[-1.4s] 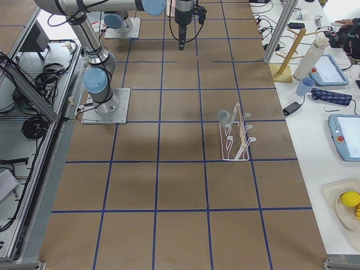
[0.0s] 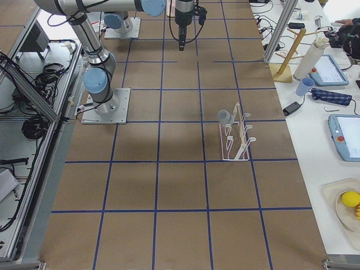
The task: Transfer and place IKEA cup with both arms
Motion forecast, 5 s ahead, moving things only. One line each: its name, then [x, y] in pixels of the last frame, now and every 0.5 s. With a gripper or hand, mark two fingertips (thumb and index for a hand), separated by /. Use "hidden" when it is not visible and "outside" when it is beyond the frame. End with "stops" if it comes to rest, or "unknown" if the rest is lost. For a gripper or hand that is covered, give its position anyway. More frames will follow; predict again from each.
human hand: [339, 25]/[335, 22] [338, 18]/[334, 16] [337, 12]/[334, 10] [330, 9]/[327, 7] [317, 9]/[313, 8] outside outside outside outside outside [333, 32]/[329, 31]
robot's right gripper: [182, 39]/[181, 50] [182, 39]/[182, 50] [185, 44]/[184, 55] [189, 57]/[191, 69] [197, 74]/[203, 87] [207, 91]/[215, 104] [215, 100]/[223, 113] [217, 104]/[225, 117] [218, 108]/[227, 120] [218, 109]/[226, 122] [217, 110]/[225, 123]

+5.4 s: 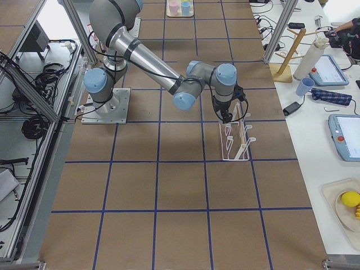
pale grey cup: [224, 117] [224, 115] [223, 112] [222, 109] [218, 93] [211, 72] [205, 51] hidden hidden hidden hidden
robot's left gripper: outside outside outside outside outside outside outside [188, 6]/outside outside outside outside
robot's right gripper: [217, 112]/[224, 122] [218, 113]/[224, 122] [219, 111]/[225, 120] [218, 109]/[224, 118] [216, 106]/[222, 114] [210, 90]/[217, 99] [200, 49]/[207, 58] [194, 16]/[200, 26] outside/[196, 11] outside/[193, 8] outside/[191, 7]

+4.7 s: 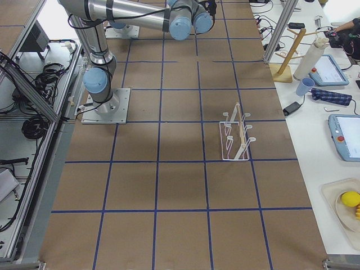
robot's right gripper: outside/[191, 7] outside/[190, 6] outside/[189, 6] outside/[188, 5] outside/[188, 5] outside/[188, 5] outside/[189, 2] outside/[190, 6] outside/[193, 9] [196, 5]/[196, 24] [193, 21]/[191, 39]

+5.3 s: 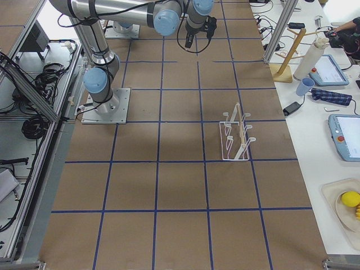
robot's right gripper: [191, 28]/[187, 45] [186, 38]/[183, 50] [184, 39]/[179, 49] [184, 42]/[180, 53] [185, 42]/[181, 53] [185, 41]/[182, 53] stops

